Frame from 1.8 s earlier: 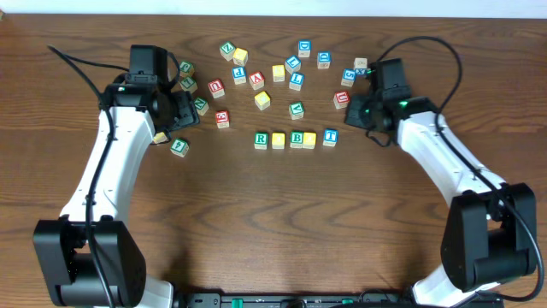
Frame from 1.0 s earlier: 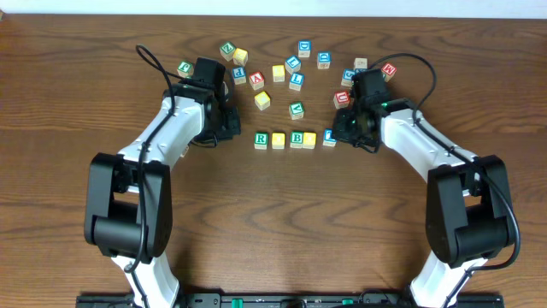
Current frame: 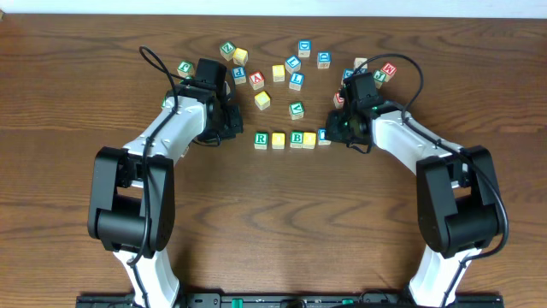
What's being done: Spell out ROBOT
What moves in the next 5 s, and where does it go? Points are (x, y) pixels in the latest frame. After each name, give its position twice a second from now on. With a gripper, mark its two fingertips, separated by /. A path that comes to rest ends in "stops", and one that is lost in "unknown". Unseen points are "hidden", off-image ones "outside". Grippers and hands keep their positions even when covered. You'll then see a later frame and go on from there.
robot's left gripper: (231, 131)/(232, 130) (239, 135)/(240, 135) (242, 136)/(243, 135) (246, 136)/(247, 136) (251, 138)/(252, 138) (252, 138)/(253, 138) (259, 139)/(260, 139) (258, 144)/(259, 143) (256, 143)/(258, 143) (242, 137)/(244, 137) (211, 112)/(213, 112)
robot's right gripper: (332, 131)/(332, 131) (331, 132)/(331, 132) (328, 135)/(328, 135) (327, 136)/(327, 136) (326, 136)/(326, 136) (325, 136)/(325, 136) (325, 138)/(325, 138) (324, 142)/(324, 142) (324, 144)/(325, 145) (332, 146)/(332, 146) (325, 116)/(326, 116)

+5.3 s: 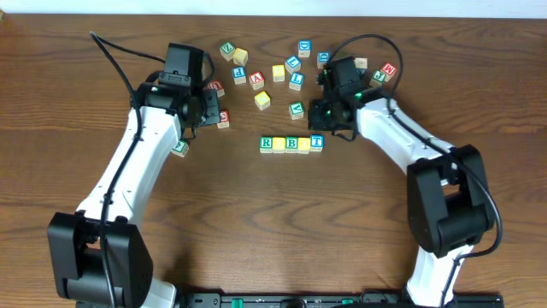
robot's left gripper: (200, 110)/(202, 110) (192, 111)/(194, 111) (192, 112)/(194, 112) (192, 112)/(194, 112) (192, 112)/(194, 111) (192, 112)/(194, 111) (192, 112)/(194, 111) (192, 112)/(194, 111) (192, 112)/(194, 111) (189, 106)/(191, 105) (143, 96)/(160, 93)
robot's right gripper: (315, 118)/(315, 118) (313, 124)/(313, 124) (310, 130)/(310, 130) (310, 132)/(310, 132) (315, 125)/(315, 125) (331, 141)/(331, 141) (324, 143)/(324, 143) (323, 142)/(323, 142) (324, 143)/(324, 143) (339, 122)/(340, 122) (355, 109)/(364, 110)

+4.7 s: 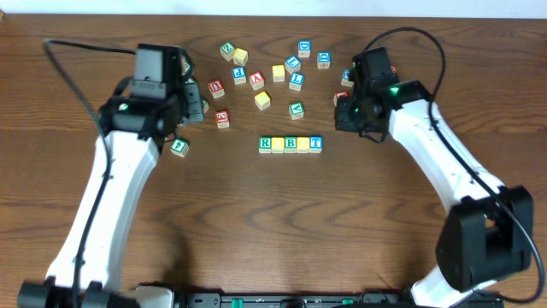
robot's left gripper: (179, 97)/(182, 97) (122, 101)/(150, 95) (110, 109)/(154, 98) stops
robot's right gripper: (344, 118)/(346, 118) (354, 110)/(375, 111) (349, 114)/(393, 116) (355, 112)/(401, 114) (362, 117)/(410, 118) (363, 109)/(411, 110) (379, 85)/(431, 89) (422, 111)/(472, 121) (416, 158)/(461, 166) (408, 170)/(451, 178) (407, 170)/(451, 177)

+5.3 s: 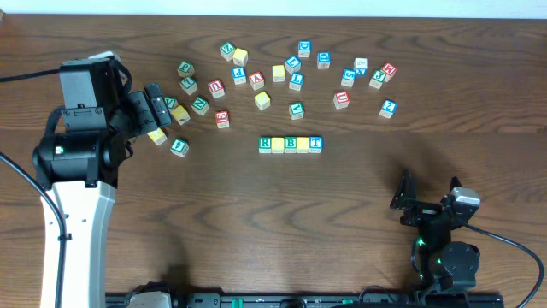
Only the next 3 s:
robot's left gripper: (107, 110)/(156, 97) (107, 110)/(156, 97) (83, 113)/(140, 103) (112, 164)/(162, 156) (123, 179)/(169, 172) (118, 181)/(164, 172) (118, 181)/(164, 172)

